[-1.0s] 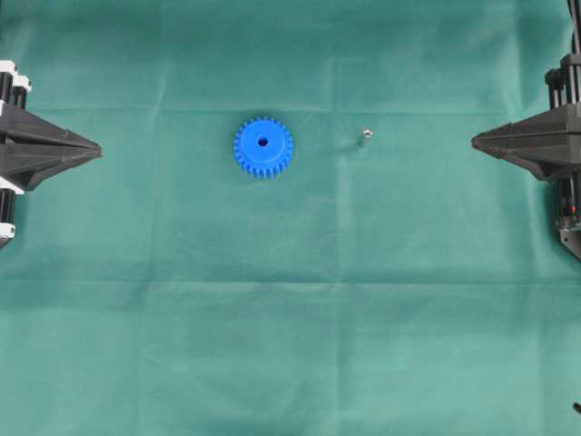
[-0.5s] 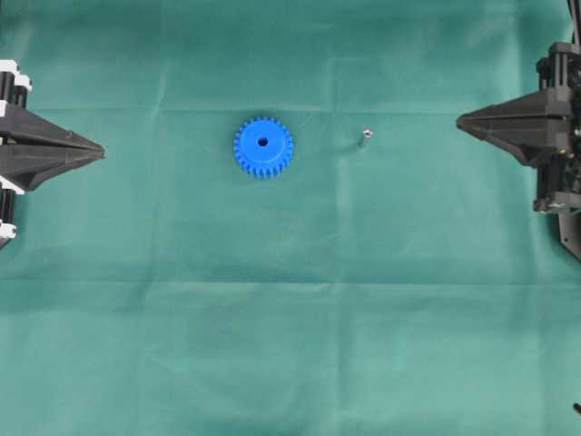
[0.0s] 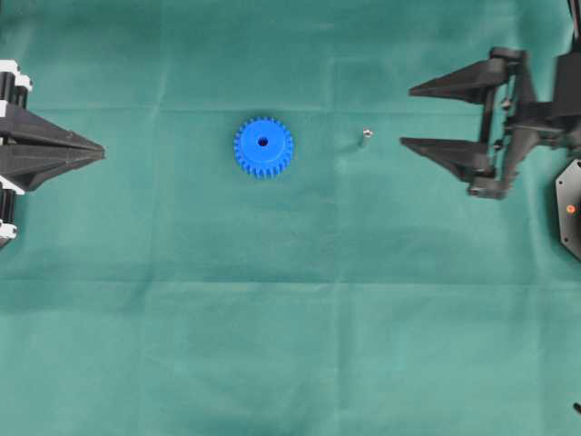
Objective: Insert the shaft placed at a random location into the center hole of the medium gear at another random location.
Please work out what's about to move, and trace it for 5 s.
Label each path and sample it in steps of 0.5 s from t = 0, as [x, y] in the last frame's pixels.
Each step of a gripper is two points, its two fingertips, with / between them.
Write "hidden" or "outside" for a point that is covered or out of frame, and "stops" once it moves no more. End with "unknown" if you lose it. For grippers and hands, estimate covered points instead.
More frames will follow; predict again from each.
small metal shaft: [366, 138] [366, 138] [366, 138] [365, 137] [366, 132] [368, 121] [355, 119] [315, 121] [275, 123] [266, 123] [261, 125]
robot's right gripper: [396, 144]/[405, 85] [367, 149]/[378, 99] [356, 155]/[368, 111] [360, 137]/[362, 129] [360, 135]/[362, 128] [364, 116]/[366, 108] [361, 116]/[363, 108] [313, 120]/[314, 112] [266, 122]/[268, 113] [251, 121]/[253, 113] [252, 127]/[253, 119]

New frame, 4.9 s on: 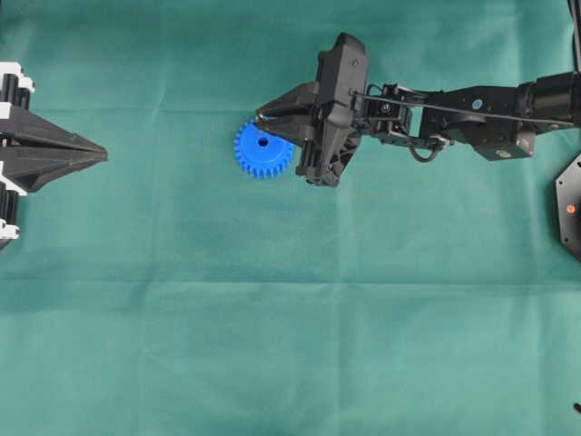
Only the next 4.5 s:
small metal shaft: [261, 123] [262, 132] [262, 136] [261, 137] [260, 139] hidden hidden [261, 140] stops
robot's right gripper: [251, 122]/[253, 114] [254, 134]/[255, 126] [253, 140]/[254, 132] [250, 141]/[252, 134] [250, 143]/[252, 132] [244, 155]/[254, 105] [253, 142]/[264, 87] [313, 149]/[323, 94] [339, 153]/[348, 97] [341, 152]/[350, 97]

